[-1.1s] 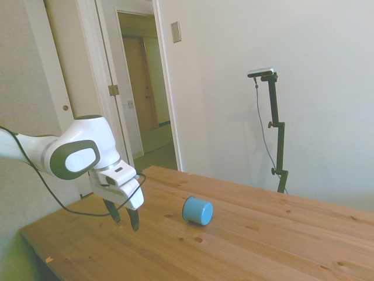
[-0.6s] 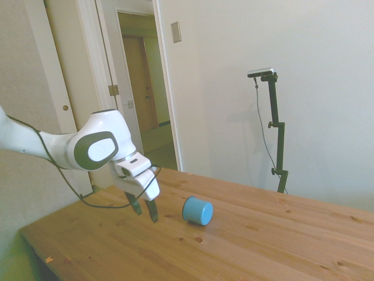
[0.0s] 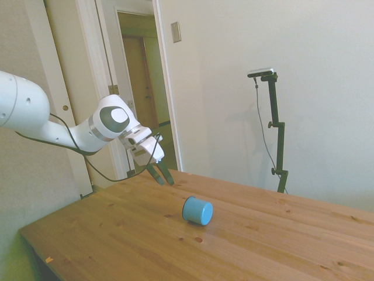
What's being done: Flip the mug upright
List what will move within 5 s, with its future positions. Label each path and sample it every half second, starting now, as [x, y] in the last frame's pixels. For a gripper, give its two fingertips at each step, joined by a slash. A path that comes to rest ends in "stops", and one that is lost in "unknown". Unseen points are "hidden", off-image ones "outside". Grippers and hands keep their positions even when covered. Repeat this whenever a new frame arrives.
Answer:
blue mug: [198, 211] [198, 211] [198, 211] [198, 211] [198, 211] [198, 211] [198, 210] [201, 210] [204, 208] [202, 204] [188, 196]
gripper: [174, 183]/[165, 182] [175, 183]/[168, 186] [177, 192]/[172, 197] [185, 195]/[181, 200] [190, 195]/[186, 202] [196, 199]/[193, 206] [200, 196]/[197, 204] [200, 198]/[198, 203] [199, 203]/[199, 204] [198, 202]/[198, 202] [186, 188]/[186, 188]

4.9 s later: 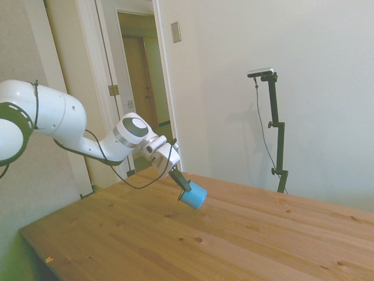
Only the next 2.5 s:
blue mug: [193, 195] [170, 198] [165, 208] stops
gripper: [190, 189]/[190, 189] [174, 190]/[174, 190] [170, 201]/[170, 201] [172, 206]/[172, 206] [173, 206]/[171, 205] [174, 197]/[168, 193]

